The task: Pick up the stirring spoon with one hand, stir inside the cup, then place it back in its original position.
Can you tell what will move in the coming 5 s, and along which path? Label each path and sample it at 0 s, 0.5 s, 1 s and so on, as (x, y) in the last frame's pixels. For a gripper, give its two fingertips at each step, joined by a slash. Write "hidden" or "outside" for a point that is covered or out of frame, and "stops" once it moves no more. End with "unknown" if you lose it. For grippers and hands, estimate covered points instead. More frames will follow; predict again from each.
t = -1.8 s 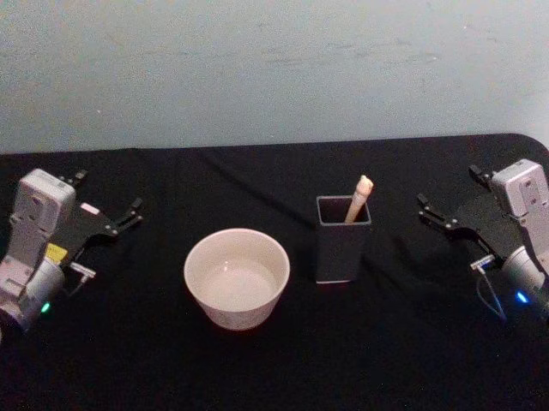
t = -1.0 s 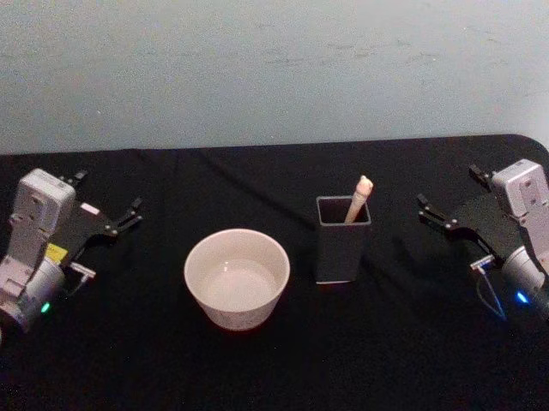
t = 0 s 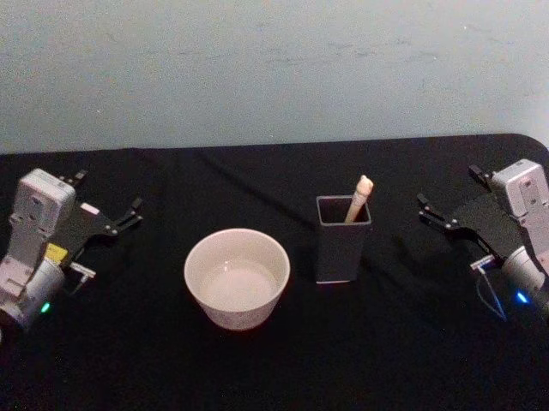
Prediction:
metal spoon with cream handle: (352, 216) (352, 216) (352, 216) (352, 216) (352, 216) (351, 216) (351, 217) (350, 202) (350, 187) (346, 165) (314, 160)
robot's right gripper: (424, 199)/(473, 171) (412, 201)/(460, 176) (375, 208)/(416, 186) (341, 196)/(381, 175) (332, 197)/(372, 175) (335, 194)/(369, 176) (346, 189)/(361, 181) (347, 187)/(356, 182) (346, 163)/(355, 157) (352, 121)/(361, 113) (319, 113)/(327, 103)

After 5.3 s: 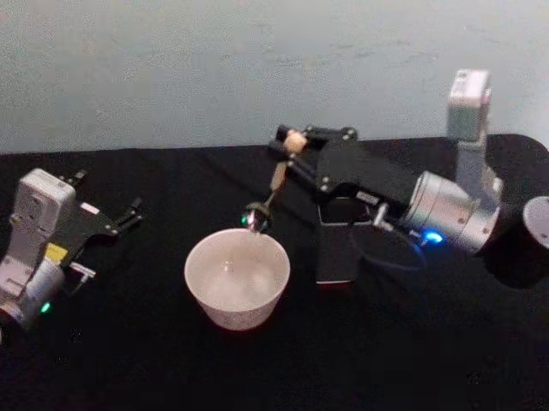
metal spoon with cream handle: (275, 182) (251, 237) (242, 250) (253, 243) (262, 265) (245, 270) (240, 250) (252, 244) (242, 252) (232, 260) (246, 244)
robot's right gripper: (275, 145)/(282, 134) (243, 206)/(248, 195) (230, 224)/(235, 212) (241, 218)/(246, 206) (259, 237)/(264, 224) (231, 247)/(236, 235) (231, 219)/(237, 208) (249, 215)/(256, 204) (248, 240)/(254, 228) (221, 232)/(227, 220) (234, 211)/(240, 200)

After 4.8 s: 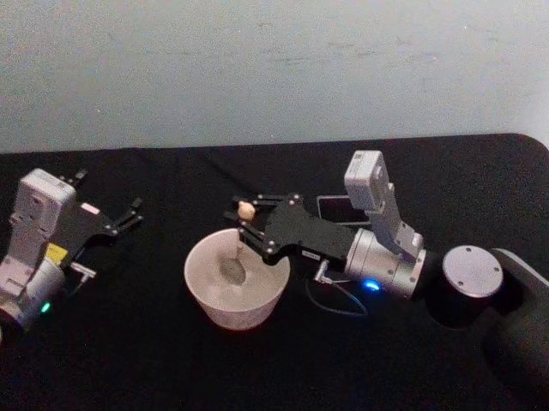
metal spoon with cream handle: (239, 244) (258, 243) (249, 253) (227, 268) (238, 248) (251, 241) (266, 247) (242, 270) (227, 247) (239, 220) (251, 193)
robot's right gripper: (230, 214)/(236, 204) (247, 212)/(254, 201) (244, 240)/(250, 228) (215, 240)/(221, 228) (232, 212)/(238, 201) (236, 207)/(243, 197) (258, 214)/(264, 203) (231, 246)/(237, 234) (218, 216)/(224, 206) (231, 206)/(238, 196) (239, 179)/(246, 168)

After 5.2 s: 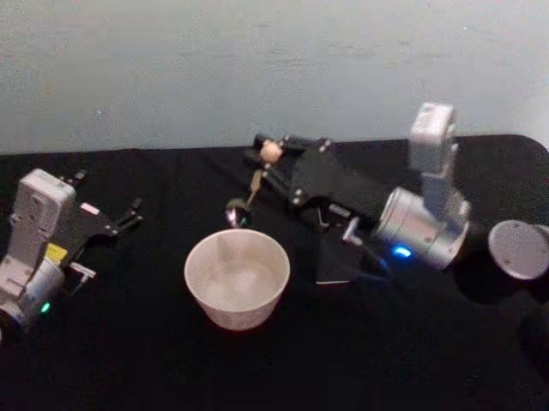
metal spoon with cream handle: (255, 184) (327, 134) (358, 161) (349, 187) (341, 209) (341, 218) (340, 225) (338, 227) (346, 230) stops
robot's right gripper: (251, 154)/(259, 143) (329, 99)/(339, 88) (358, 127)/(368, 117) (345, 155)/(354, 146) (339, 176)/(348, 168) (337, 185)/(346, 178) (337, 194)/(346, 188) (334, 195)/(348, 185) (324, 201)/(356, 178) (321, 194)/(361, 167) (396, 131)/(447, 115)

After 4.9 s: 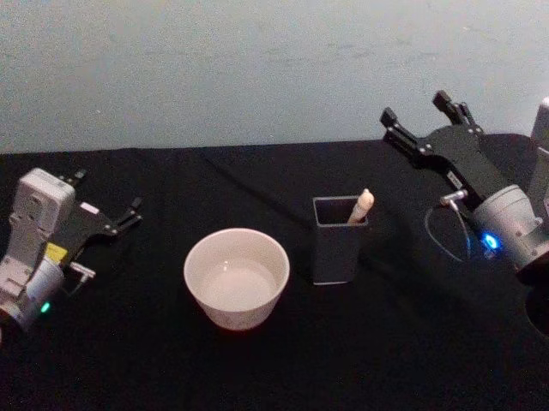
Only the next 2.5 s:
robot's right gripper: (389, 116)/(440, 99) (379, 213)/(425, 195) (377, 222)/(421, 204) stops

